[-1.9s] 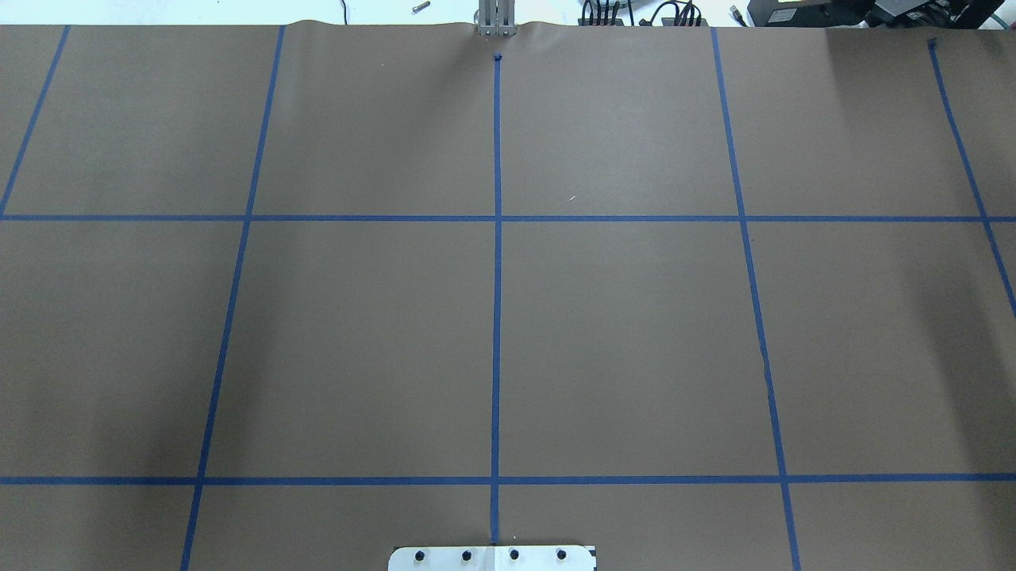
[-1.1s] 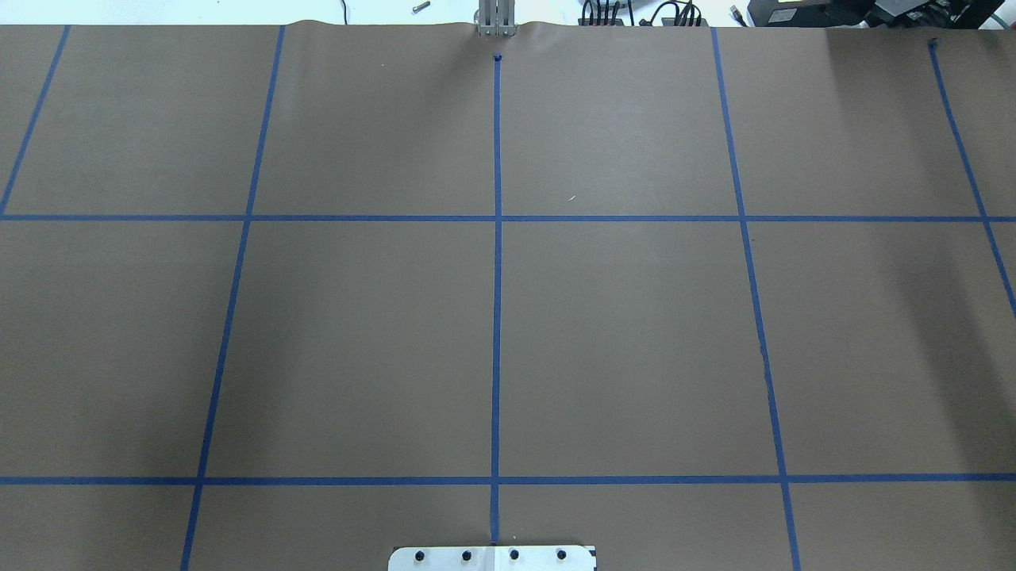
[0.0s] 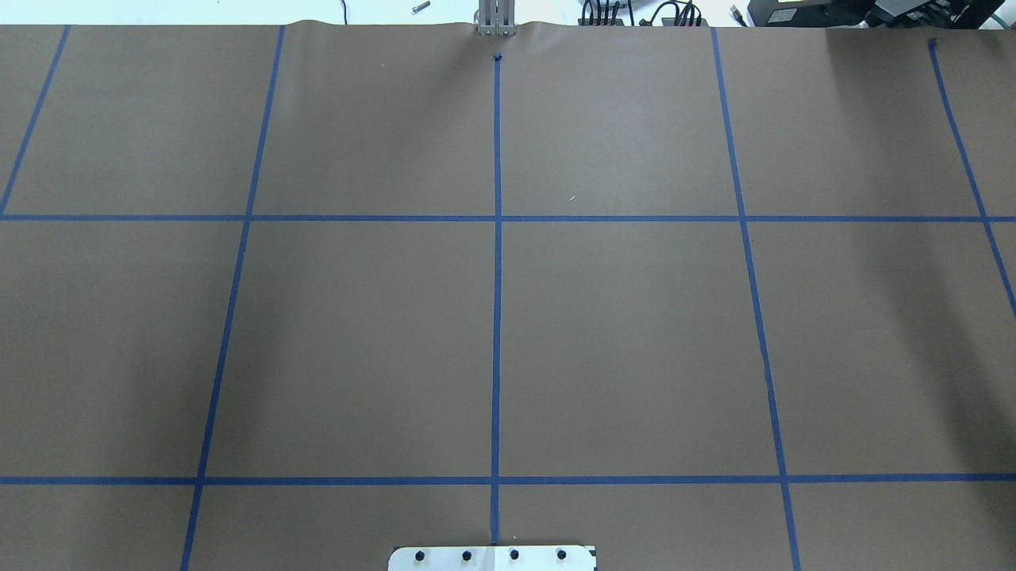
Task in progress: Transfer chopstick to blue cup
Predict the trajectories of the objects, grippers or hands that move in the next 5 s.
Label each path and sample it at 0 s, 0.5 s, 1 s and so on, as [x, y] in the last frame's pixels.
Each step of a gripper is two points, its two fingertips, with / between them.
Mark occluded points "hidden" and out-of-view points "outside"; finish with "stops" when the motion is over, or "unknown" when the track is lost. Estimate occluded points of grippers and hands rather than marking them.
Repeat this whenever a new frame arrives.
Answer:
blue cup: hidden hidden hidden hidden hidden hidden hidden hidden [158, 170] [344, 205] [479, 261]
left gripper: outside outside outside outside outside outside outside outside [176, 172]/[179, 161] [372, 202]/[379, 192] [499, 261]/[509, 259]

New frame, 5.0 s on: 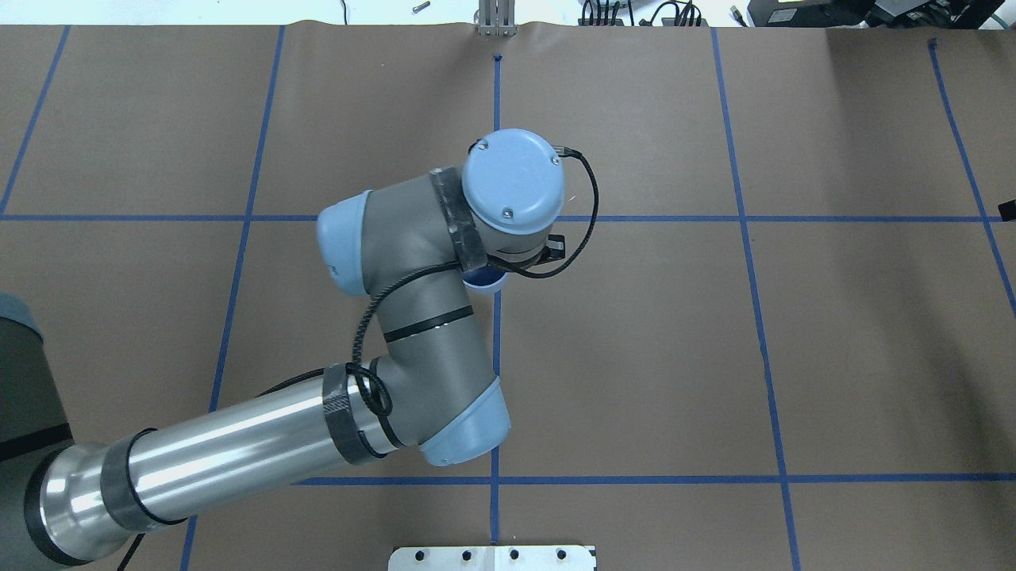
blue cup: [484, 263] [499, 285] [500, 291] stops
left gripper: [505, 263]/[514, 262] [521, 284]/[530, 284] [522, 291]/[532, 291] [523, 274]/[535, 270] [441, 222]/[454, 211] [236, 145]/[247, 130] outside outside outside outside outside

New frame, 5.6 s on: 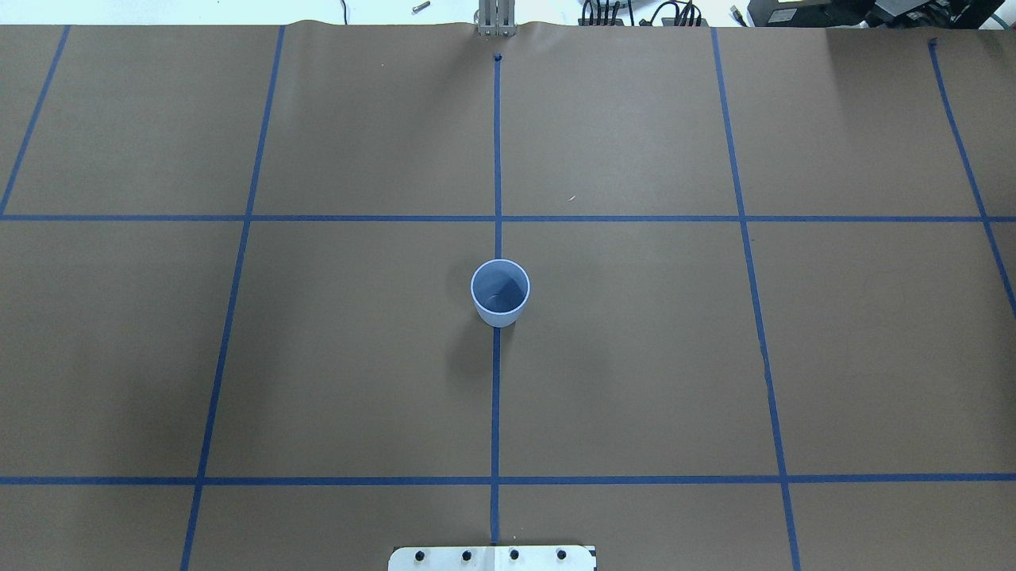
pink chopstick: hidden hidden hidden hidden hidden hidden [977, 95] [827, 104] [685, 153] [600, 205] [564, 246]
right gripper: outside outside outside outside outside outside outside [908, 93]/[908, 77] [754, 147]/[755, 132] [656, 204]/[656, 188] [604, 246]/[604, 232]

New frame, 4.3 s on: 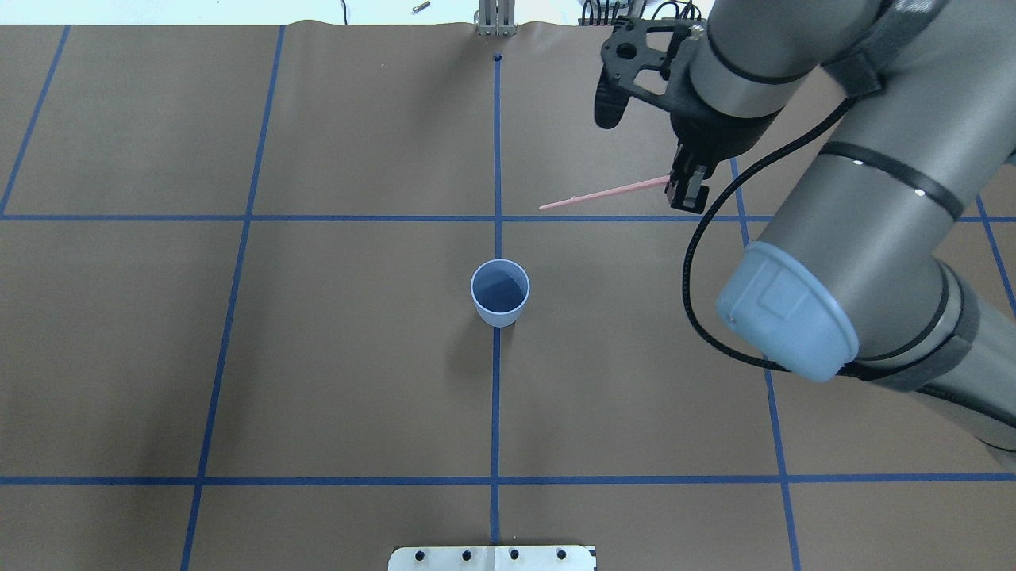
pink chopstick: [611, 192] [575, 233] [542, 271] [534, 288] [526, 298] stops
right gripper: [673, 190]/[673, 174] [620, 233]/[620, 218] [572, 273]/[572, 259] [558, 292]/[559, 277] [541, 305]/[542, 291] [522, 329]/[526, 283] [520, 314]/[526, 260] [629, 203]/[632, 159] [752, 82]/[752, 51] outside outside

